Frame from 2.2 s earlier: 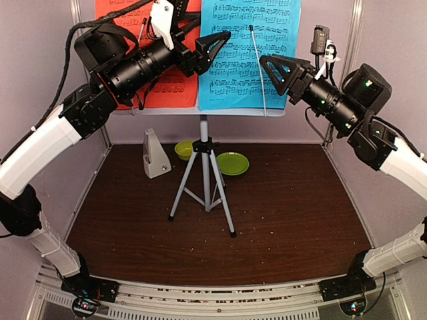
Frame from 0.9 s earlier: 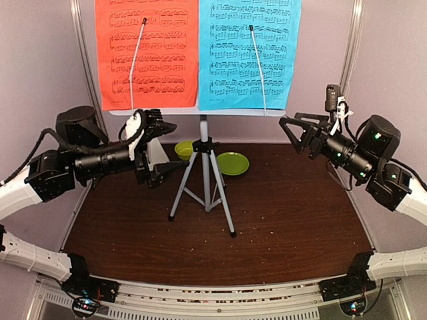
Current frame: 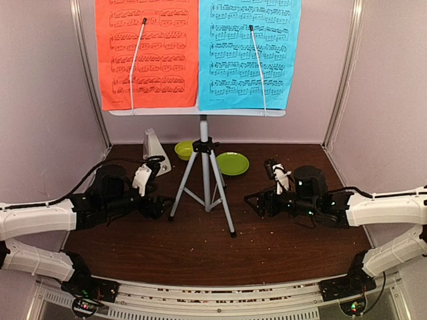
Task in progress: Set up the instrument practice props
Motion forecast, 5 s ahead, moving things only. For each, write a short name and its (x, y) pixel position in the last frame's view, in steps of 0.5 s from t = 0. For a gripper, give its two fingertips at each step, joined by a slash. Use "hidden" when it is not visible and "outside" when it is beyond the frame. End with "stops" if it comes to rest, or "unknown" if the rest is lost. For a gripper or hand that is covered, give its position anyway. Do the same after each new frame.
white metronome: (155, 156) (155, 156) (156, 156) (156, 155) (156, 155) (156, 155) (155, 158) (149, 169) (143, 190) (142, 215) (167, 233)
robot's left gripper: (158, 187)/(174, 200) (131, 161)/(151, 162) (135, 128)/(151, 132) (145, 136)/(155, 142) (151, 129)/(159, 137) (152, 132)/(158, 139) (155, 136)/(159, 141) (141, 145)/(149, 149) (125, 162)/(136, 165) (127, 186)/(138, 192) (163, 206)/(174, 216)
robot's right gripper: (245, 199)/(259, 192) (236, 201)/(251, 196) (238, 197)/(253, 191) (241, 197)/(255, 190) (241, 198)/(256, 191) (242, 198)/(256, 191) (243, 195)/(257, 188) stops

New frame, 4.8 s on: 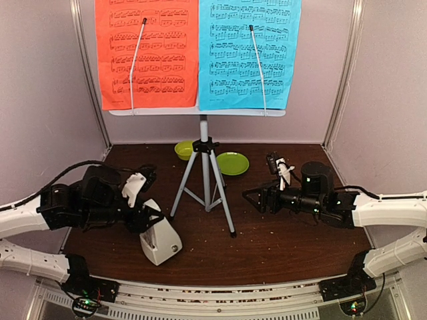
white metronome: (159, 234) (184, 231) (201, 229) (202, 229) (203, 229) (209, 230) (218, 231) (218, 231) (218, 231) (216, 230) (216, 235)
robot's left gripper: (151, 205)/(162, 214) (186, 198)/(201, 204) (191, 203)/(207, 207) (186, 197)/(215, 202) (151, 200)/(169, 201) (175, 233)/(186, 237) (198, 244)/(207, 250) (186, 235)/(195, 243) (179, 228)/(190, 235) (175, 228)/(187, 241) (181, 241)/(191, 263)
robot's right gripper: (243, 194)/(257, 187) (244, 193)/(257, 187) (245, 192)/(258, 186) (245, 192)/(258, 186) (243, 196)/(254, 190) (240, 204)/(250, 199) (237, 198)/(253, 189) (227, 198)/(246, 190) (205, 208)/(231, 202) (208, 213)/(226, 209) (212, 216)/(227, 210)

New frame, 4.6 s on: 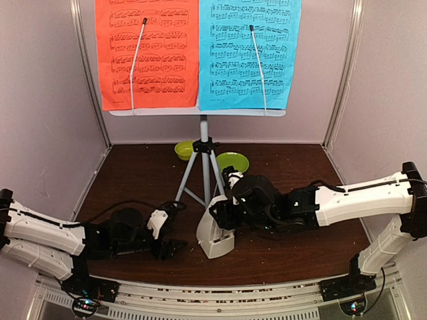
white metronome: (216, 229) (216, 237) (216, 243) (214, 244) (215, 241) (209, 234) stops
robot's left gripper: (175, 228)/(187, 243) (184, 244)/(192, 269) (189, 246)/(197, 272) (193, 246)/(200, 265) (189, 242)/(197, 261) (172, 226)/(187, 243) (165, 224)/(181, 239) (166, 224)/(180, 238) (173, 231)/(180, 239) (179, 232)/(182, 236) (187, 230)/(189, 232)
robot's right gripper: (210, 211)/(226, 207) (214, 218)/(228, 212) (214, 226)/(225, 218) (213, 226)/(224, 218) (215, 222)/(227, 215) (203, 210)/(219, 205) (196, 212)/(218, 207) (219, 199)/(240, 193) (229, 225)/(236, 221) (222, 228)/(226, 226) (221, 236)/(224, 234)

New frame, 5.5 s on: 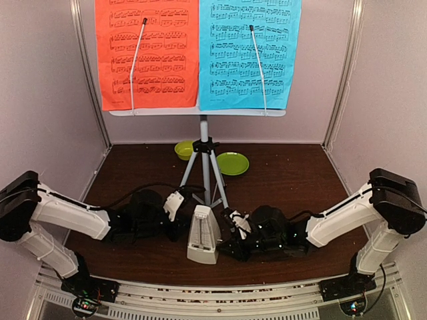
white metronome: (204, 237) (204, 237) (204, 237) (203, 236) (200, 234) (193, 230) (190, 219) (197, 212) (195, 211) (199, 209) (203, 203)
robot's left gripper: (191, 218)/(194, 221) (168, 202)/(184, 216) (186, 212)/(212, 229) (192, 213)/(220, 224) (191, 216)/(211, 222) (196, 218)/(214, 234) (197, 198)/(215, 219) (197, 190)/(217, 209) (198, 193)/(217, 214) (198, 192)/(217, 213) (195, 183)/(215, 205)
robot's right gripper: (218, 248)/(220, 246) (229, 238)/(233, 235) (232, 227)/(237, 224) (235, 223)/(242, 219) (234, 224)/(242, 219) (230, 228)/(237, 222) (226, 235)/(233, 227) (219, 230)/(226, 223) (218, 224)/(222, 220) (222, 219)/(222, 219) (222, 213)/(225, 211)

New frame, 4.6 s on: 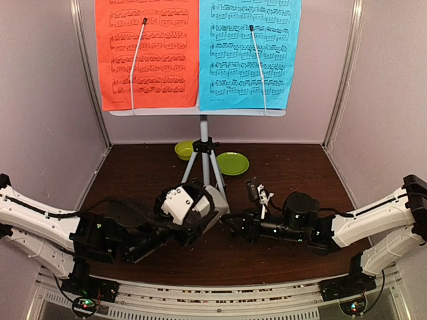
white metronome: (200, 208) (205, 201) (207, 201) (211, 188) (206, 187) (203, 200) (198, 208) (190, 215) (183, 222) (194, 227) (203, 228)
robot's left gripper: (196, 190)/(215, 211) (196, 182)/(216, 204) (199, 183)/(218, 205) (199, 177)/(219, 202) (190, 176)/(208, 207) (188, 176)/(206, 205) (188, 190)/(206, 210) (175, 194)/(194, 204) (171, 204)/(190, 211) (185, 210)/(204, 217) (195, 209)/(217, 219)
robot's right gripper: (223, 217)/(223, 217) (222, 214)/(224, 212) (225, 210)/(226, 210) (233, 198)/(233, 198) (234, 195)/(233, 196) (240, 182)/(236, 186) (247, 186)/(249, 191) (254, 192)/(269, 190) (256, 188)/(273, 186) (252, 191)/(271, 188) (248, 192)/(267, 189)

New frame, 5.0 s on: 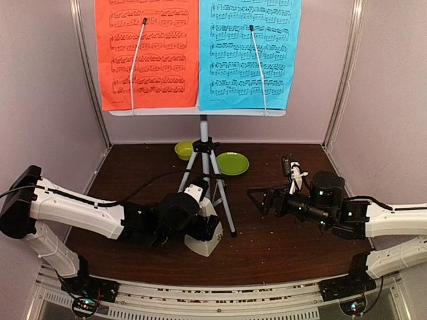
robot's left gripper: (194, 208)/(218, 219) (183, 206)/(205, 219) (189, 206)/(208, 220) (191, 201)/(210, 216) (177, 198)/(196, 213) (192, 205)/(210, 219) (193, 201)/(205, 210) (192, 203)/(203, 211) (192, 204)/(202, 213) (190, 206)/(201, 216) (187, 207)/(197, 215)
robot's right gripper: (248, 192)/(267, 189) (235, 189)/(255, 185) (212, 197)/(231, 191) (211, 200)/(230, 193) (206, 199)/(224, 194) (206, 198)/(217, 196) (203, 197)/(213, 196) (201, 200)/(210, 197) (201, 202)/(208, 198) stops

